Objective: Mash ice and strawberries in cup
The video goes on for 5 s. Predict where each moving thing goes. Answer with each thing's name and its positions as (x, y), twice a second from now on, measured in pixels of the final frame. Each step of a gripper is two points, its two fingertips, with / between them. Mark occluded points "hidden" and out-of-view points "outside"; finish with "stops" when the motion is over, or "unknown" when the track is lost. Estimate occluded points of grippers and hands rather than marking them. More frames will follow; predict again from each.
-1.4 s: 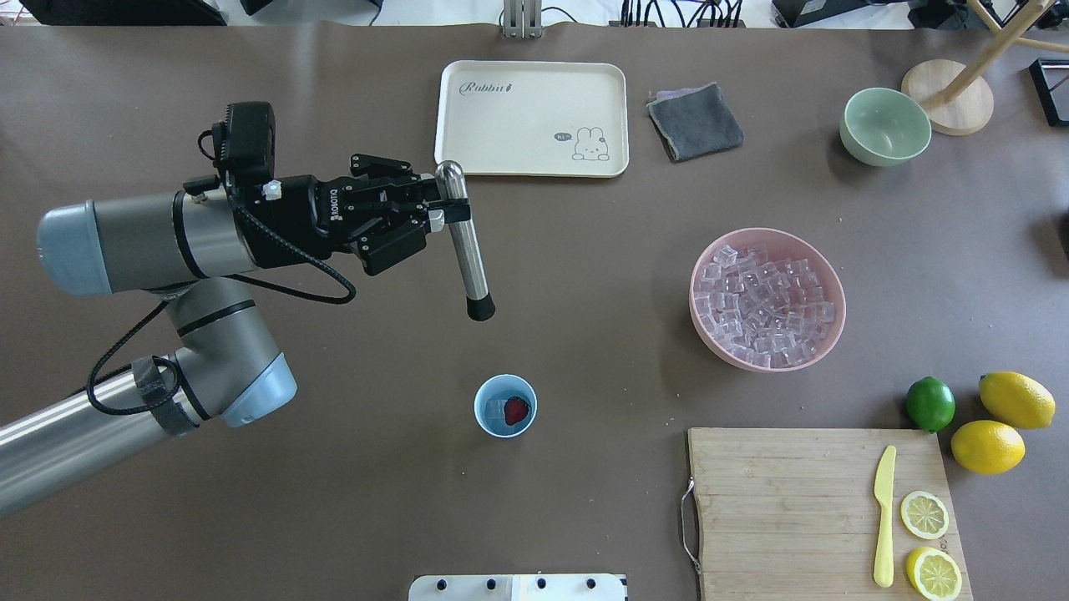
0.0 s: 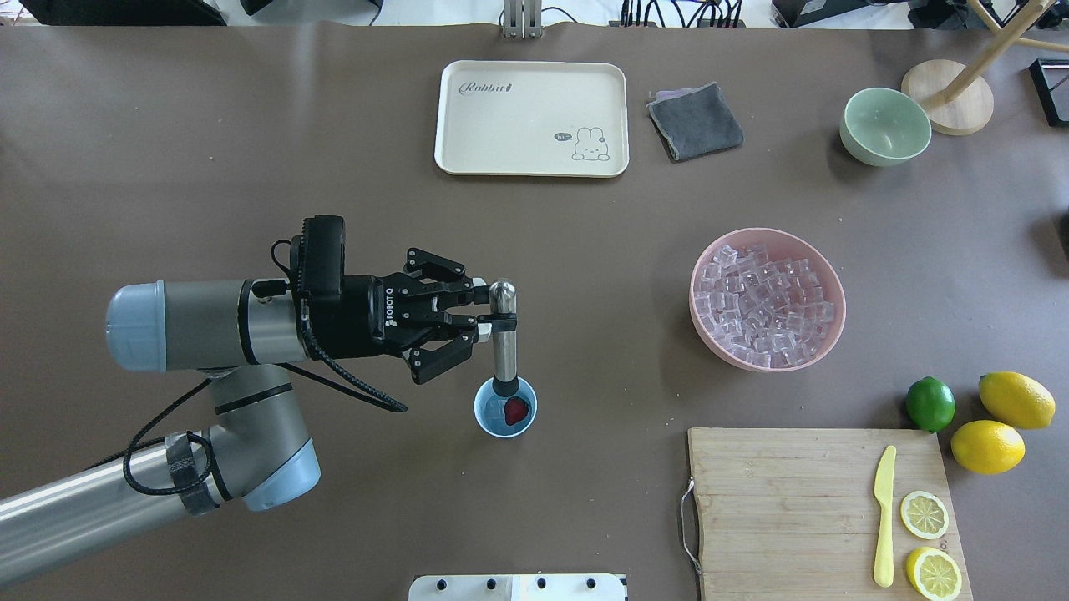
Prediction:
steel muddler with black tip: (504, 339) (504, 345) (504, 352) (505, 361) (507, 372) (516, 357) (513, 348) (503, 348) (496, 352) (497, 362) (501, 361)
robot's left gripper: (516, 296)/(520, 319) (517, 312)/(520, 335) (520, 315)/(523, 337) (517, 318)/(521, 340) (521, 335)/(524, 358) (533, 322)/(537, 346) (522, 292)/(526, 316) (504, 303)/(508, 326) (507, 312)/(511, 336) (510, 323)/(514, 346) (513, 322)/(516, 345)

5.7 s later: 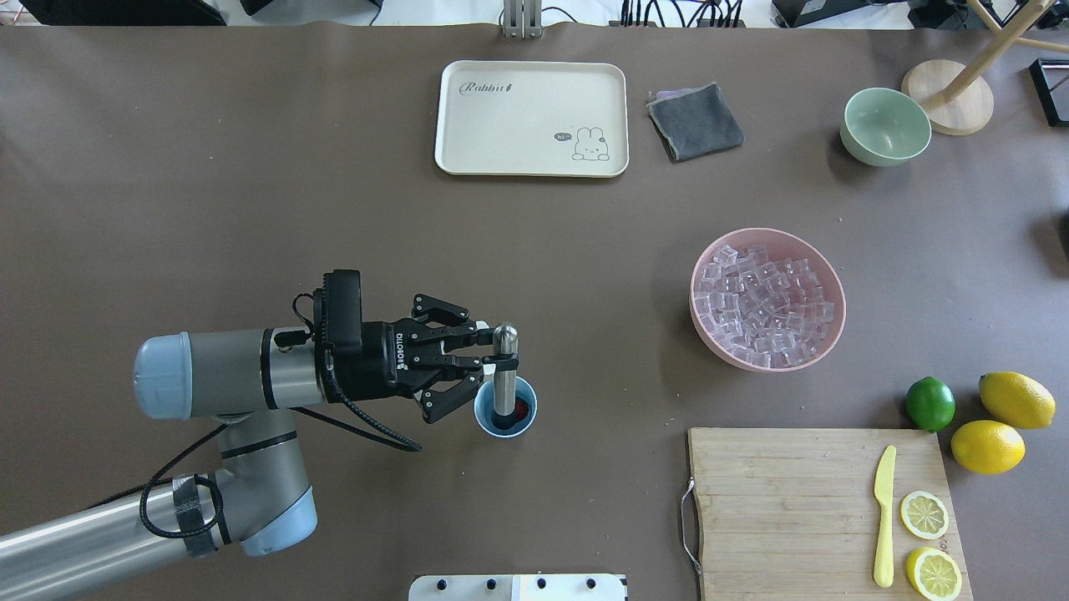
steel muddler with black tip: (504, 376) (503, 358) (502, 340) (376, 275) (208, 193) (39, 111) hidden hidden hidden hidden hidden
robot's left gripper: (516, 338)/(521, 360) (518, 342)/(522, 364) (516, 308)/(520, 330) (459, 181)/(466, 197) (304, 89)/(312, 96) (40, 44)/(48, 44) outside outside outside outside outside
robot's right gripper: outside outside outside outside outside outside (1059, 108)/outside (1031, 108)/outside (1019, 110)/outside (1002, 106)/outside (995, 109)/outside

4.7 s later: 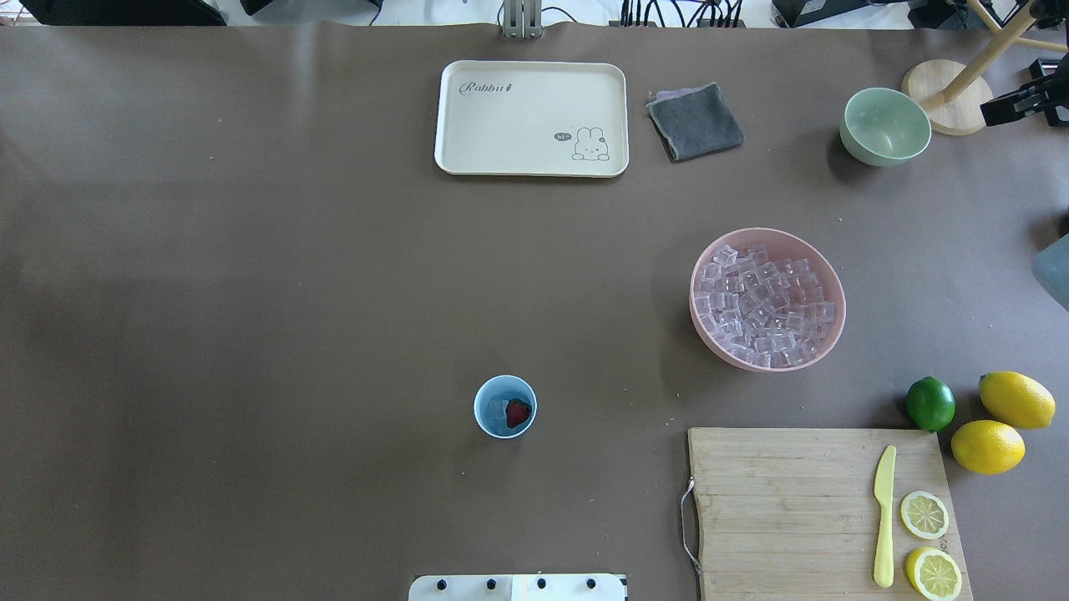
robot's right gripper: (998, 107)/outside (995, 110)/outside (997, 112)/outside (996, 111)/outside (996, 113)/outside (1044, 108)/outside outside outside stops

